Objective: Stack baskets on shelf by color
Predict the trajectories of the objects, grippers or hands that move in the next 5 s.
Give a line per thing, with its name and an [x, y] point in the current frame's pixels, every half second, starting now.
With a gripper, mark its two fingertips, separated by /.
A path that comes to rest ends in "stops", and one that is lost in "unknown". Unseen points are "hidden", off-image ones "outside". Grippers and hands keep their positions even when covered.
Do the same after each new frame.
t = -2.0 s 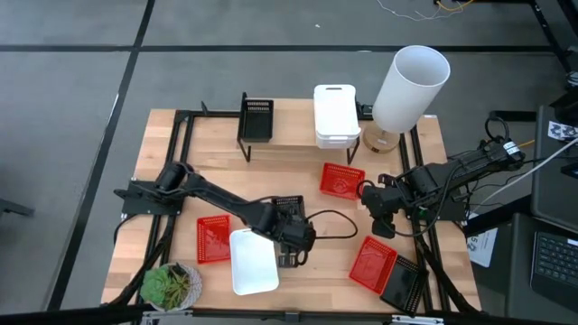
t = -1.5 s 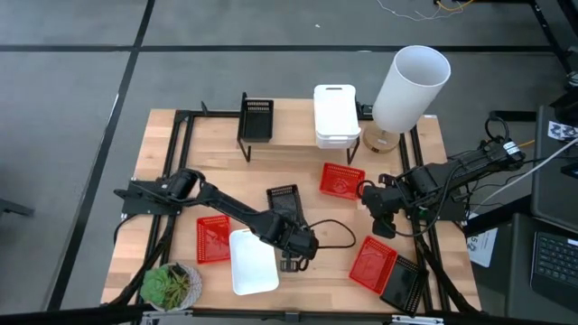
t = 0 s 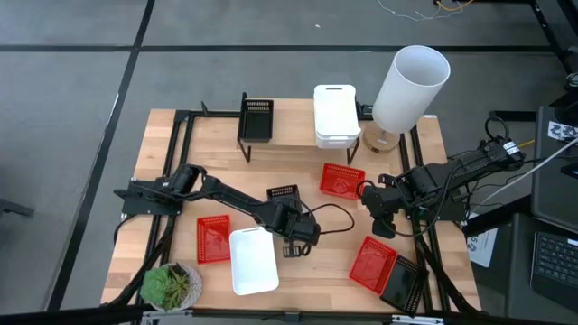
black plastic basket: [286, 209] [299, 212] [279, 172] [259, 121] [258, 111] stops
red plastic basket: [373, 265] [373, 265] [373, 265] [373, 265] [373, 265] [373, 265] [373, 265] [373, 265] [368, 262] [361, 258] [330, 239]
robot's left gripper: [298, 227]/[298, 230] [310, 236]/[310, 236] [292, 199]/[292, 199] [265, 137]/[265, 137] [259, 127]/[259, 127] [266, 128]/[266, 128] [264, 122]/[264, 126] [255, 132]/[256, 136] [257, 167]/[258, 172] [264, 189]/[263, 193] [266, 200]/[265, 205]
robot's right gripper: [372, 216]/[373, 209] [372, 216]/[373, 209] [372, 216]/[373, 209] [371, 216]/[372, 209] [370, 215]/[371, 208] [370, 215]/[371, 208] [370, 215]/[371, 208] [371, 217]/[372, 210] [375, 242]/[377, 235] [379, 265]/[380, 257] [316, 240]/[317, 232]

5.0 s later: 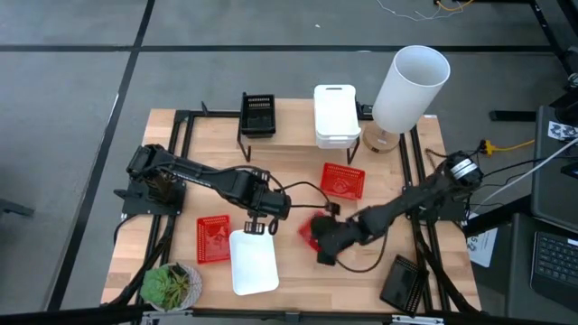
black plastic basket: [404, 284] [404, 284] [404, 284] [387, 268] [367, 247] [364, 242] [361, 236] [341, 239] [325, 242] stops
red plastic basket: [322, 234] [303, 224] [302, 223] [302, 223] [302, 223] [302, 223] [302, 223] [295, 218] [289, 213] stops
robot's left gripper: [266, 200]/[266, 205] [268, 198]/[267, 203] [270, 198]/[270, 202] [270, 198]/[270, 202] [274, 197]/[273, 202] [266, 197]/[265, 201] [267, 197]/[267, 202] [269, 196]/[269, 201] [274, 199]/[273, 204] [277, 209]/[276, 213] [277, 209]/[277, 213]
robot's right gripper: [312, 238]/[313, 231] [361, 274]/[361, 266] [404, 304]/[407, 298] [406, 278]/[410, 273] [346, 240]/[349, 234] [360, 253]/[362, 246] [394, 221]/[400, 217] [355, 258]/[358, 252] [351, 260]/[352, 252] [356, 228]/[359, 222] [337, 260]/[336, 252]

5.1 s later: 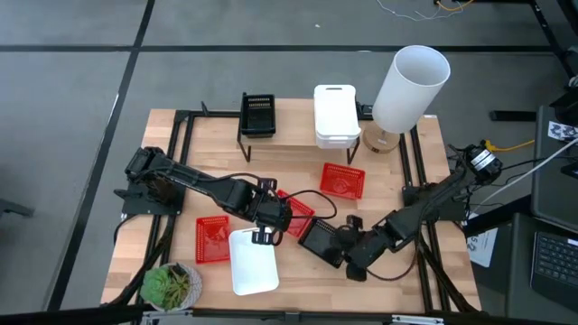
black plastic basket: [324, 242] [323, 244] [317, 252] [314, 257] [314, 257] [314, 257] [314, 257] [311, 260] [306, 263] stops
robot's left gripper: [277, 209]/[277, 214] [278, 210]/[278, 214] [280, 210]/[280, 215] [280, 210]/[280, 215] [296, 238]/[296, 243] [322, 264]/[322, 269] [338, 279]/[337, 284] [328, 276]/[328, 281] [301, 268]/[302, 272] [319, 291]/[318, 296] [313, 292]/[313, 300]
robot's right gripper: [336, 255]/[336, 248] [349, 229]/[352, 223] [337, 257]/[336, 249] [339, 266]/[336, 258] [355, 245]/[355, 238] [384, 252]/[384, 244] [392, 273]/[392, 265] [386, 276]/[386, 268] [385, 280]/[385, 272] [381, 278]/[381, 269] [380, 277]/[381, 269]

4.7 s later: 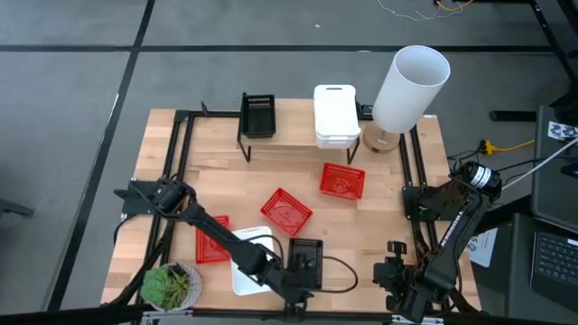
black plastic basket: [305, 264] [305, 264] [305, 264] [305, 264] [303, 264] [311, 253] [320, 242] [299, 201] [264, 141] [259, 98] [258, 110]
robot's left gripper: [316, 291]/[315, 296] [313, 290]/[312, 301] [307, 285]/[307, 296] [303, 283]/[303, 294] [302, 282]/[301, 291] [315, 288]/[315, 288] [330, 281]/[330, 281] [291, 229]/[291, 229] [255, 157]/[255, 157] [259, 115]/[259, 115] [259, 126]/[259, 126]
robot's right gripper: [381, 278]/[381, 269] [381, 277]/[381, 269] [381, 277]/[381, 269] [381, 277]/[381, 269] [381, 277]/[381, 269] [381, 277]/[381, 269] [380, 278]/[381, 270] [380, 279]/[380, 271] [372, 281]/[372, 272] [349, 226]/[352, 219] [350, 213]/[354, 207]

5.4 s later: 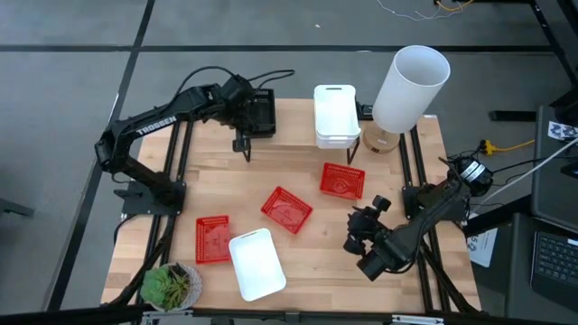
red plastic basket: [342, 181] [342, 181] [342, 181] [342, 181] [342, 181] [342, 188] [342, 201] [342, 206] [341, 206] [330, 206] [301, 174]
robot's left gripper: [258, 127]/[258, 128] [259, 121]/[259, 127] [254, 112]/[255, 117] [257, 117]/[258, 122] [268, 162]/[269, 167] [253, 188]/[254, 194] [252, 185]/[254, 190] [245, 180]/[246, 185] [229, 169]/[230, 175] [229, 188]/[230, 194] [230, 194]/[231, 199]
robot's right gripper: [350, 214]/[354, 207] [351, 218]/[355, 212] [352, 223]/[356, 216] [353, 223]/[356, 216] [360, 197]/[364, 190] [353, 192]/[355, 185] [330, 216]/[331, 209] [352, 235]/[351, 227] [353, 231]/[353, 224] [344, 227]/[344, 227] [306, 217]/[306, 217]

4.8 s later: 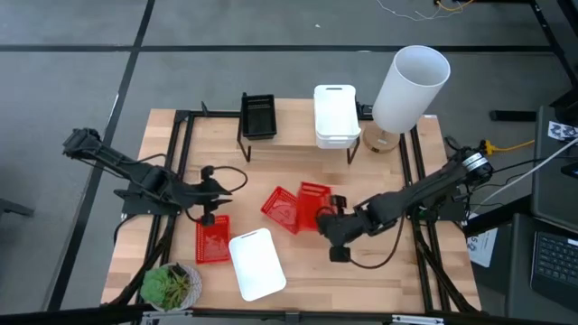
red plastic basket: [313, 207] [284, 125] [289, 116] [292, 114] [293, 114] [291, 120] stops
robot's right gripper: [323, 231]/[323, 231] [289, 158]/[289, 158] [291, 138]/[291, 138] [297, 137]/[297, 137] [299, 138]/[299, 138] [296, 140]/[296, 136] [292, 139]/[292, 134] [300, 183]/[299, 179] [318, 235]/[314, 232] [307, 227]/[306, 224] [303, 233]/[301, 230]

